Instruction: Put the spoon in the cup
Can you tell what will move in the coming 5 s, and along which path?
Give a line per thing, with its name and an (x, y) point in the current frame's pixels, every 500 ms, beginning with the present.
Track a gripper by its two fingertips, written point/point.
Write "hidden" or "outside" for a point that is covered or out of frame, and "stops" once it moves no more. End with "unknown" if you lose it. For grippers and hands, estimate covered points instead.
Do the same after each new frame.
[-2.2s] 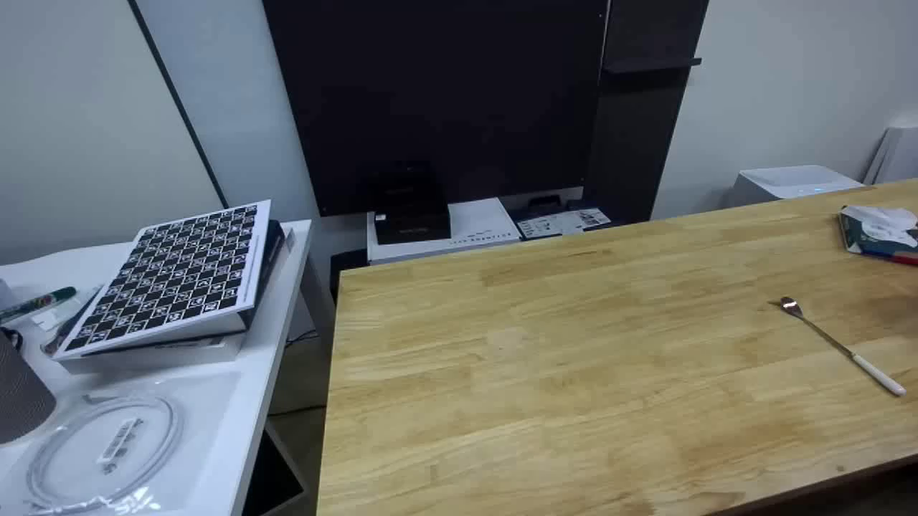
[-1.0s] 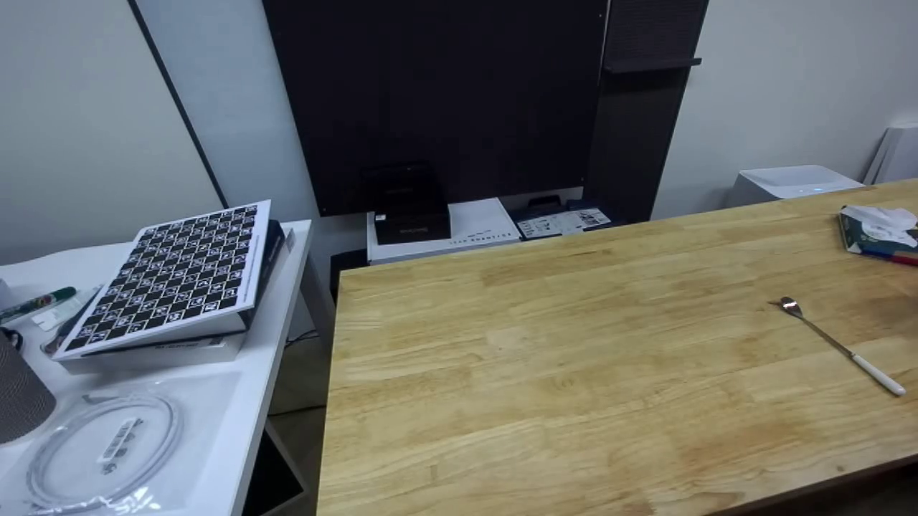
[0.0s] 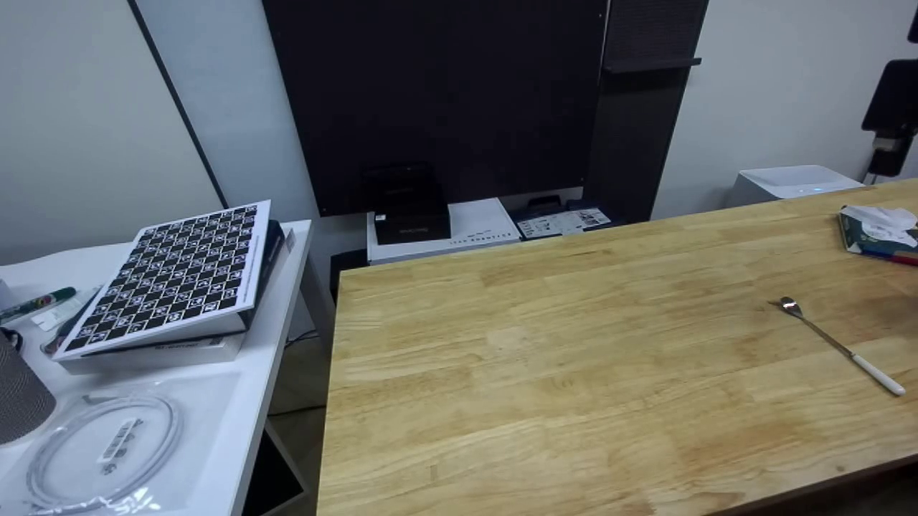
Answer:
black robot gripper: (882, 173)/(917, 166) (869, 181)/(917, 172) (874, 188)/(917, 179) (905, 236)/(917, 229) outside (905, 326)/(917, 315) (893, 340)/(917, 326) (890, 340)/(917, 325) (881, 342)/(917, 327) (872, 356)/(917, 339) (867, 371)/(915, 351)

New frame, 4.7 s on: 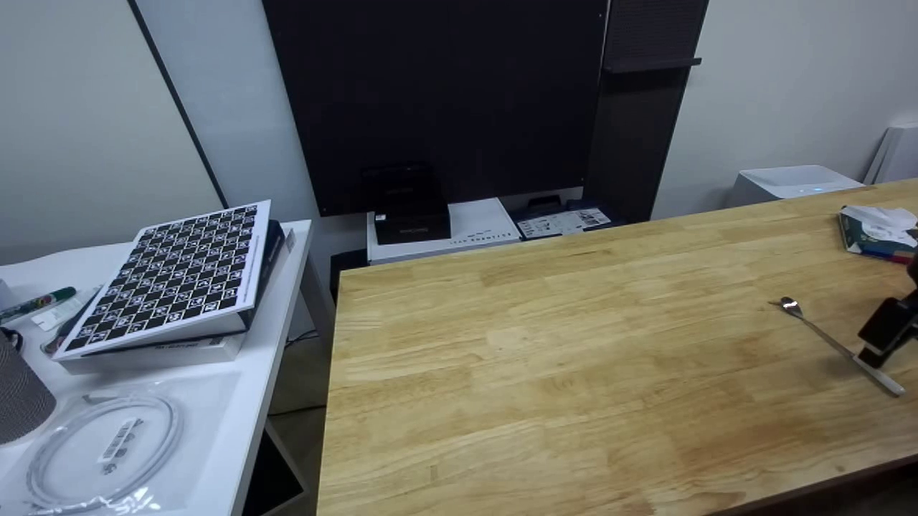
long spoon with white handle: (843, 347) (843, 347) (844, 346) (846, 346) (855, 329) (867, 309) (895, 254) (897, 198) hidden hidden hidden
black robot gripper: (868, 364)/(917, 345) (866, 377)/(914, 355) (871, 381)/(907, 363) (880, 380)/(896, 371) (890, 360)/(902, 355) (900, 335)/(912, 333) outside outside outside outside outside

